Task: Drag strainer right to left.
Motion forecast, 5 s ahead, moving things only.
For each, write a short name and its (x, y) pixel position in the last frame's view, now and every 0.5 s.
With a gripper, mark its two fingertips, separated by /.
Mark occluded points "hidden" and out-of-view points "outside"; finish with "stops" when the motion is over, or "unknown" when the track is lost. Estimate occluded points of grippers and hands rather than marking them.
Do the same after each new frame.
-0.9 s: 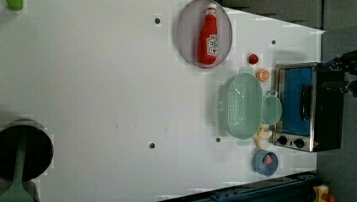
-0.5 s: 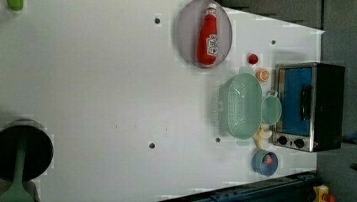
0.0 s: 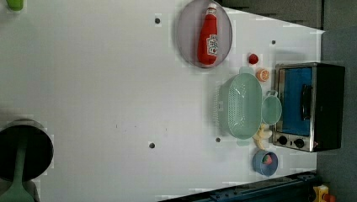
green plastic strainer: (240, 106) (240, 106) (240, 106) (237, 105) (230, 104) (219, 107) (208, 112) (195, 109) (176, 103) (160, 104) (147, 104)
black robot gripper: outside outside (235, 97)/(243, 119) (227, 87)/(229, 111) (219, 89)/(221, 115) (206, 93)/(208, 121) (194, 96)/(196, 124) (180, 92)/(181, 120) (156, 85)/(158, 113) (139, 86)/(142, 115) (130, 88)/(135, 117)

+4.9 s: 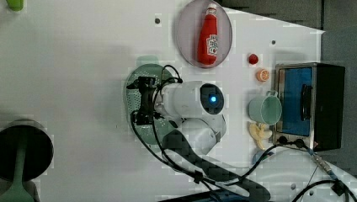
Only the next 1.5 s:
green plastic strainer: (148, 104) (145, 106) (142, 107) (140, 109)
black robot gripper: (126, 87)/(131, 116) (141, 91)/(149, 121) (156, 95)/(168, 125) (168, 99)/(185, 129)

